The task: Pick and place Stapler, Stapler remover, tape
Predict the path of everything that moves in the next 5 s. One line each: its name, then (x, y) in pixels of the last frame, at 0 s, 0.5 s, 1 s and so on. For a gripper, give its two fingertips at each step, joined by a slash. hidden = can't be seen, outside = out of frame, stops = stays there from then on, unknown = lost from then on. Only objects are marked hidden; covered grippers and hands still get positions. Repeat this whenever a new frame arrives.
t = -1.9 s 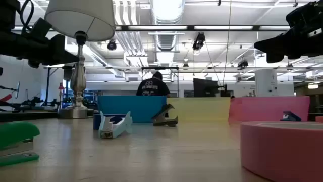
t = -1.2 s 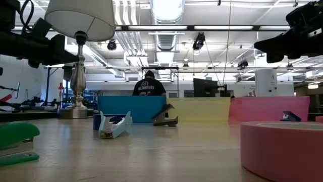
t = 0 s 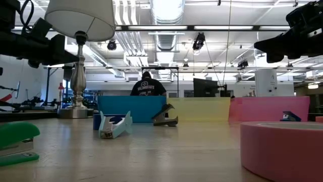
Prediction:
robot's left gripper: (78, 62)/(78, 62) (78, 62)/(78, 62) (78, 62)/(78, 62) (78, 62)/(78, 62) (78, 62)/(78, 62) (77, 61)/(77, 61) (79, 59)/(80, 59) (85, 38)/(86, 33) (92, 29)/(90, 22) (76, 34)/(71, 19) outside
robot's right gripper: (255, 46)/(255, 47) (255, 47)/(255, 47) (255, 46)/(255, 47) (255, 46)/(255, 47) (255, 46)/(255, 46) (255, 27)/(255, 27) (249, 35)/(249, 35) (254, 14)/(254, 16) (257, 4)/(256, 9) stops

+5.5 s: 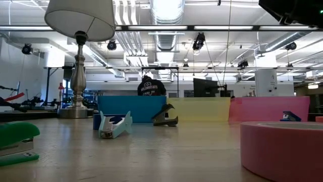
small yellow stapler: hidden hidden hidden (66, 67) (121, 71) hidden hidden hidden hidden hidden hidden
small blue stapler: (291, 118) (291, 118) (291, 118) (291, 118) (291, 118) (291, 118) (291, 118) (291, 118) (291, 118) (291, 118) (283, 119)
robot's left gripper: outside outside outside (45, 74)/(47, 72) (124, 74)/(126, 73) (139, 107)/(140, 107) (146, 116)/(148, 117) (148, 106)/(151, 108) (160, 76)/(163, 76) (166, 70)/(168, 69) (167, 69)/(169, 68)
robot's right gripper: (259, 1)/(258, 3) outside/(259, 1) (244, 7)/(243, 10) (224, 39)/(223, 41) (216, 54)/(215, 56) (215, 58)/(215, 59) (215, 70)/(215, 72) (216, 81)/(216, 82) (239, 86)/(238, 87) (268, 93)/(261, 94) (294, 114)/(285, 113)

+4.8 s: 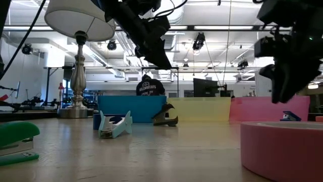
small blue stapler: (291, 118) (261, 120) (247, 121) (248, 121) (249, 120) (249, 120) (247, 119) (224, 101) (181, 84) (144, 72) hidden
robot's left gripper: (167, 69)/(169, 68) (167, 69)/(169, 68) (167, 68)/(169, 68) (168, 68)/(170, 67) (168, 68)/(170, 67) (168, 68)/(170, 68) (166, 69)/(168, 69) (141, 47)/(142, 45) (133, 58)/(134, 56) (131, 53)/(132, 52) (130, 52)/(131, 51)
robot's right gripper: (284, 104)/(276, 104) (297, 118)/(288, 118) (246, 97)/(241, 97) (249, 128)/(240, 121) (247, 126)/(240, 120) (249, 127)/(246, 124) (247, 126)/(246, 125) (225, 109)/(225, 109) (175, 52)/(176, 54) (142, 86)/(144, 85) (147, 116)/(149, 114)

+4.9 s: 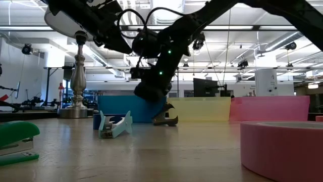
robot's left gripper: (130, 52)/(131, 51) (128, 53)/(130, 52) (127, 45)/(128, 43) (123, 38)/(122, 33) (115, 28)/(114, 20) (56, 75)/(59, 58) (67, 78)/(75, 66) (34, 98)/(35, 90) (6, 98)/outside (26, 93)/(14, 84) (9, 136)/outside
robot's right gripper: (145, 114)/(146, 112) (148, 111)/(151, 108) (165, 78)/(167, 78) (213, 51)/(214, 56) (236, 58)/(235, 62) (229, 35)/(226, 37) (217, 14)/(213, 15) outside (167, 5)/(167, 8) (169, 10)/(169, 16) (175, 8)/(176, 14)

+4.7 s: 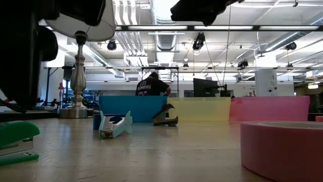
green stapler: (17, 143) (13, 145) (11, 147) (11, 149) (31, 137) (81, 100) (131, 64) (140, 91) hidden hidden hidden
robot's left gripper: (24, 106)/(16, 98) (5, 142)/outside outside (1, 137)/outside outside (53, 122)/(48, 121) (135, 67)/(137, 67) (138, 101)/(140, 102) (135, 112)/(138, 115) (149, 79)/(153, 80) (141, 60)/(141, 57)
robot's right gripper: (172, 14)/(173, 19) (175, 10)/(177, 16) (176, 7)/(178, 14) (176, 7)/(178, 14) (176, 7)/(177, 13) (176, 6)/(178, 14) (182, 13)/(183, 22) (181, 40)/(183, 44) (187, 51)/(186, 52) (208, 68)/(206, 69) (240, 78)/(236, 80)

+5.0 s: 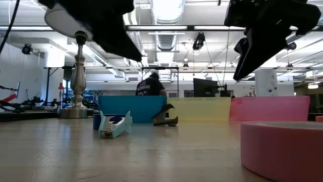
black staple remover: (165, 116) (165, 116) (165, 116) (165, 116) (165, 116) (181, 102) (185, 79) (191, 86) (197, 94) (203, 101) hidden
robot's left gripper: (141, 60)/(141, 57) (132, 71)/(131, 67) (132, 72)/(132, 69) stops
robot's right gripper: (240, 78)/(236, 80) (193, 73)/(192, 75) (173, 112)/(174, 110) (169, 113)/(171, 110) (171, 113)/(171, 112) (181, 101)/(181, 101) (185, 80)/(185, 80) (204, 70)/(204, 70) (204, 103)/(204, 103) (204, 108)/(204, 108) (204, 109)/(205, 108)

